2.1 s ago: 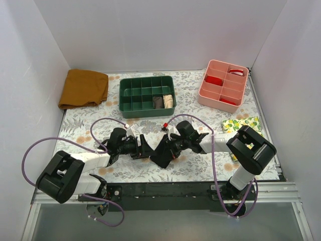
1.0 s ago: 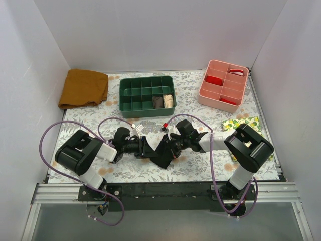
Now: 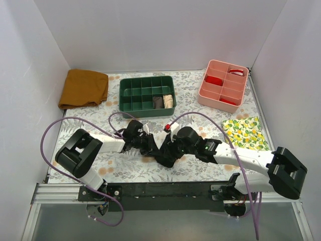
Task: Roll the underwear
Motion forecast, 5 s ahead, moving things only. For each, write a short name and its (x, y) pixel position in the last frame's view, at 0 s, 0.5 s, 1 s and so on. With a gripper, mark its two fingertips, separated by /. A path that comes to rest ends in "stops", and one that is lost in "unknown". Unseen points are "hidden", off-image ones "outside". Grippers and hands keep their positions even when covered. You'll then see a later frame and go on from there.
robot's left gripper: (160, 155)/(162, 155) (159, 155)/(161, 154) (159, 156)/(161, 155) (159, 156)/(161, 155) (156, 155)/(163, 152) (145, 147)/(155, 143) (142, 150)/(152, 146) (143, 152)/(153, 148) (146, 153)/(155, 150) (150, 158)/(159, 155) (154, 158)/(158, 157)
robot's right gripper: (164, 155)/(169, 149) (165, 166)/(170, 159) (163, 166)/(168, 158) (166, 162)/(166, 161) (166, 162)/(166, 162) (163, 162)/(163, 162) (160, 164)/(160, 164) (161, 163)/(161, 163) (163, 164)/(163, 164) stops

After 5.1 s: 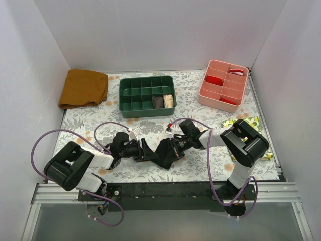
black underwear: (165, 153) (165, 153) (167, 151) (169, 150) (169, 149) (169, 149) (171, 150) (169, 153) (168, 156) stops
robot's left gripper: (154, 158)/(158, 157) (157, 156)/(157, 156) (159, 153)/(160, 153) (159, 152)/(161, 151) (159, 155)/(160, 154) (159, 155)/(161, 155) (154, 155)/(163, 151) (147, 150)/(160, 144) (148, 153)/(160, 149) (154, 158)/(163, 155) (158, 158)/(163, 156)
robot's right gripper: (164, 163)/(164, 163) (164, 163)/(164, 163) (166, 156)/(173, 152) (163, 160)/(169, 152) (163, 164)/(169, 155) (168, 161)/(170, 158) (167, 162)/(170, 159) (164, 165)/(167, 162) stops

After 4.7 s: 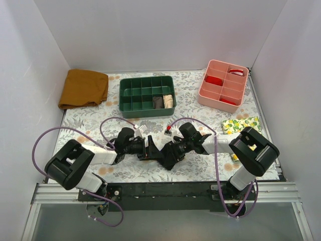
black underwear: (168, 156) (168, 156) (168, 155) (169, 153) (169, 151) (168, 150) (168, 150) (167, 150) (164, 151) (160, 153) (157, 155)
robot's left gripper: (156, 158)/(163, 156) (159, 157)/(162, 156) (161, 155)/(162, 155) (160, 152)/(162, 151) (159, 150)/(161, 149) (160, 151)/(162, 150) (160, 151)/(162, 150) (157, 151)/(163, 149) (148, 151)/(163, 145) (139, 149)/(153, 141) (140, 155)/(152, 147)
robot's right gripper: (164, 165)/(166, 164) (164, 165)/(166, 164) (165, 165)/(168, 163) (165, 159)/(174, 152) (164, 162)/(172, 153) (165, 163)/(172, 153) (168, 160)/(170, 157) (167, 160)/(169, 158) (163, 161)/(164, 159) (161, 162)/(162, 161) (157, 163)/(158, 162)

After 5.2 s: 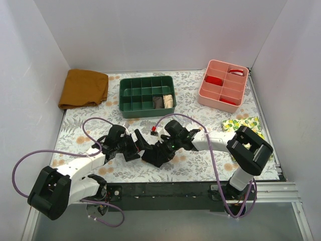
robot's left gripper: (140, 156)/(152, 147) (142, 154)/(154, 145) (146, 151)/(158, 141) (153, 144)/(165, 135) (136, 138)/(149, 129) (130, 154)/(141, 144) (137, 154)/(146, 145) (140, 157)/(149, 148) (141, 156)/(149, 149) (143, 154)/(147, 151) (144, 153)/(148, 150)

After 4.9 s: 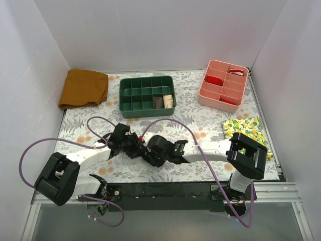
black underwear: (151, 155) (154, 154) (156, 153) (158, 153) (158, 153) (158, 153) (156, 154) (155, 155) stops
robot's left gripper: (143, 154)/(147, 151) (145, 153)/(149, 150) (148, 153)/(153, 150) (151, 153)/(155, 151) (151, 153)/(155, 151) (150, 153)/(155, 150) (141, 149)/(149, 144) (133, 145)/(142, 139) (138, 154)/(147, 148) (143, 153)/(149, 149) (144, 155)/(149, 152)
robot's right gripper: (152, 162)/(154, 160) (160, 160)/(165, 154) (153, 162)/(158, 155) (154, 162)/(159, 155) (156, 159)/(157, 158) (156, 160)/(157, 158) (153, 159)/(154, 158) (154, 158)/(155, 158) (155, 160)/(156, 160) stops

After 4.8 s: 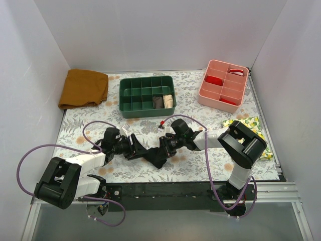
robot's left gripper: (143, 155)/(148, 152) (145, 155)/(150, 151) (150, 152)/(152, 151) (152, 153)/(153, 152) (154, 153)/(156, 153) (154, 153)/(156, 153) (155, 154)/(157, 153) (155, 154)/(157, 154) (156, 154)/(157, 154) (153, 155)/(159, 152) (145, 153)/(158, 147)
robot's right gripper: (156, 161)/(156, 160) (156, 160)/(157, 160) (156, 161)/(157, 161) (158, 160)/(163, 157) (163, 158)/(169, 153) (156, 164)/(161, 158) (159, 164)/(165, 157) (160, 164)/(167, 156) (162, 163)/(167, 158) stops

